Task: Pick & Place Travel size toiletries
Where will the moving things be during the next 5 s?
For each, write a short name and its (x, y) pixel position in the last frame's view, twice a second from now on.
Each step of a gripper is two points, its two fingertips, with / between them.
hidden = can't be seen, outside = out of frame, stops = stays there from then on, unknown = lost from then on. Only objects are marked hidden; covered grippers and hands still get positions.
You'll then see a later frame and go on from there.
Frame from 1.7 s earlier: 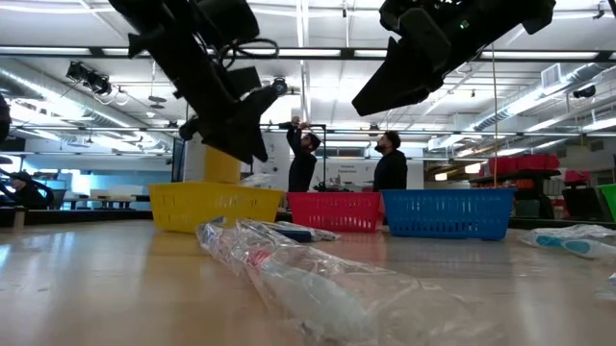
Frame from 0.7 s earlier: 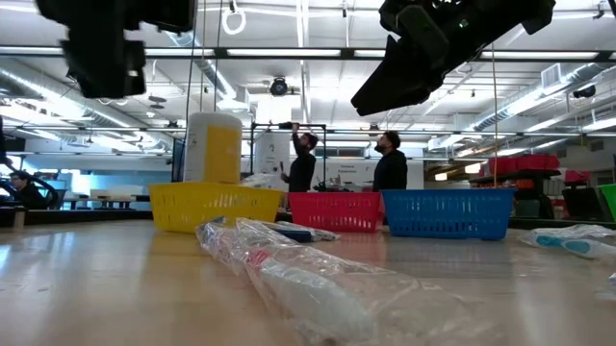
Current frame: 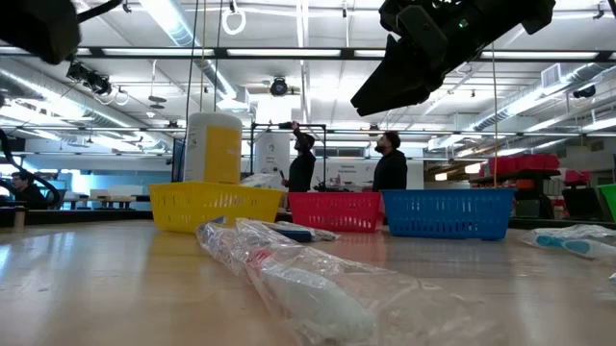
small white tube: hidden hidden hidden (19, 171) (244, 132) (317, 115) (337, 122) (336, 173) (330, 204) hidden hidden
robot's left gripper: outside outside outside outside (268, 133)/(271, 132) (333, 109)/(336, 108) (342, 119)/(345, 118) (341, 173)/(343, 174) (329, 184)/(334, 187) (332, 167)/(340, 169) (295, 91)/(300, 86)
robot's right gripper: (353, 103)/(359, 112) (353, 103)/(358, 111) (353, 103)/(359, 112) (353, 103)/(358, 111) (371, 126)/(374, 131) (390, 143)/(389, 147) (389, 142)/(388, 146) (386, 139)/(386, 144) (385, 138)/(385, 143) (385, 138)/(385, 143) (366, 116)/(369, 126)

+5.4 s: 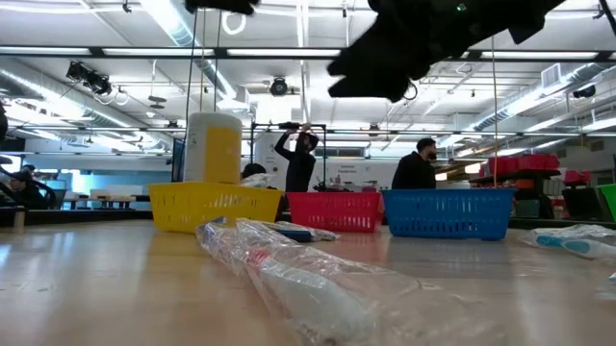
dark blue toothbrush: (262, 232) (262, 232) (262, 232) (260, 232) (258, 232) (258, 232) (258, 232) (266, 175) (347, 155) (457, 164) (481, 187)
robot's left gripper: (255, 16)/(261, 6) (216, 38)/(218, 30) (216, 62)/(215, 52) (217, 60)/(215, 48) (217, 60)/(216, 48) (217, 60)/(216, 49) (217, 60)/(216, 48) (217, 60)/(216, 49) stops
robot's right gripper: (327, 71)/(328, 92) (267, 122)/(275, 138) (256, 174)/(269, 181) (265, 208)/(277, 210) (269, 241)/(281, 239) (277, 246)/(283, 244) (278, 244)/(281, 243) (271, 191)/(274, 193) (385, 125)/(386, 126) (477, 156)/(477, 156) (479, 182)/(480, 181)

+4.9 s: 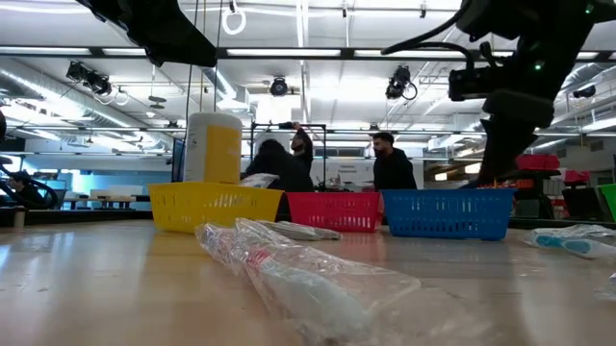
slim whitish toiletry packet: (296, 232) (296, 232) (296, 232) (296, 232) (296, 232) (299, 232) (302, 232) (349, 172) (506, 103) hidden hidden
robot's right gripper: (482, 182)/(483, 181) (457, 172)/(459, 172) (369, 92)/(369, 104) (306, 173)/(312, 175) (300, 203)/(309, 204) (309, 235)/(315, 233) (316, 239)/(319, 238) (325, 186)/(325, 189) (523, 86)/(514, 96) outside outside

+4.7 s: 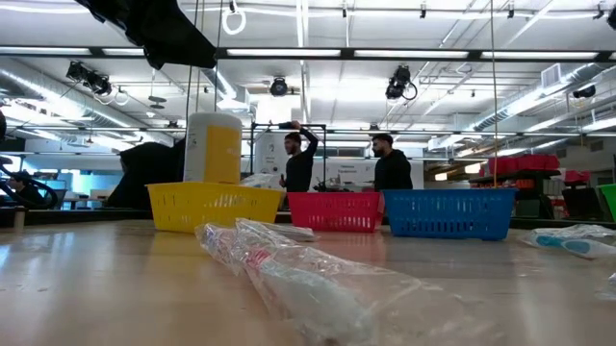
wrapped light blue and white toothbrush: (574, 243) (574, 243) (574, 243) (574, 243) (574, 243) (566, 244) (572, 254) (467, 155) (363, 57) (313, 9) (306, 2)
robot's left gripper: (215, 65)/(215, 53) (217, 62)/(217, 50) (218, 61)/(217, 48) (221, 55)/(221, 42) (221, 55)/(221, 42) (221, 54)/(221, 41) (221, 54)/(221, 42) (221, 54)/(221, 42) (223, 62)/(224, 48) (274, 60)/(275, 43) (300, 9)/outside
robot's right gripper: outside outside outside (564, 76)/(529, 95) outside/(546, 202) (612, 258)/(547, 248) (588, 258)/(568, 255) (497, 158)/(485, 158) (363, 77)/(360, 78) outside/(301, 4) outside

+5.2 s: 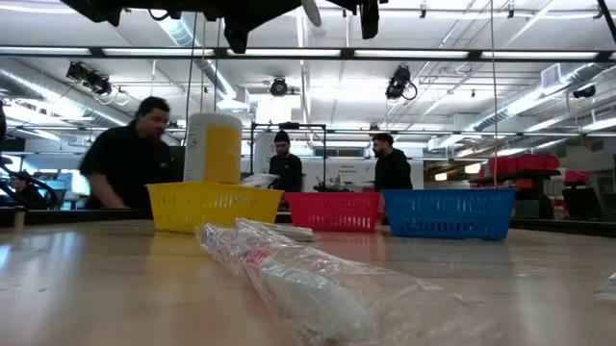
wrapped light blue and white toothbrush: (304, 1) (308, 1) (306, 1) (299, 1) (298, 1) (297, 1) (295, 5) (269, 42) (239, 107) (218, 141) (222, 161)
robot's left gripper: outside (302, 0)/outside (300, 12)/outside (301, 4)/outside (300, 8)/outside (300, 3)/outside (299, 11)/(301, 5) (281, 75)/(283, 72) (219, 165)/(221, 164) (200, 179)/(202, 177) (192, 183)/(196, 181)
robot's right gripper: outside outside outside outside outside outside outside (292, 27)/(300, 38) (315, 84)/(324, 92) stops

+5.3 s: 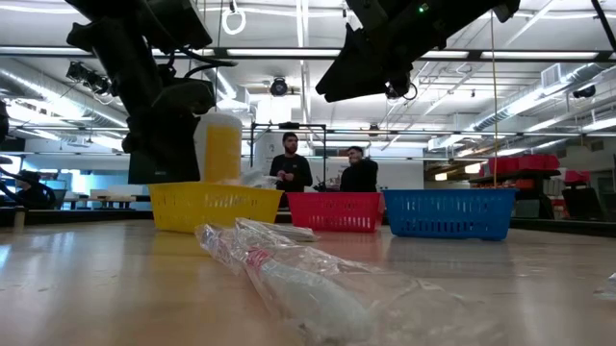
small white capped tube: hidden hidden hidden hidden hidden hidden hidden hidden (252, 128) (324, 144) (336, 134)
wrapped red and white toothbrush: (313, 286) (313, 286) (313, 286) (313, 286) (313, 286) (313, 286) (313, 286) (337, 285) (367, 283) (359, 285) (359, 285)
robot's left gripper: (190, 184)/(197, 181) (205, 170)/(213, 167) (250, 94)/(245, 76) (134, 22)/outside outside outside outside (51, 267)/outside (242, 154)/(230, 151) (316, 149)/(317, 150) (333, 139)/(335, 139)
robot's right gripper: (318, 90)/(327, 97) (325, 93)/(332, 109) (334, 97)/(340, 115) (334, 104)/(340, 118) (338, 109)/(344, 122) (337, 107)/(342, 120) (337, 108)/(342, 120) (386, 139)/(388, 145) (467, 161)/(469, 162) (462, 159)/(463, 161) (406, 127)/(406, 134)

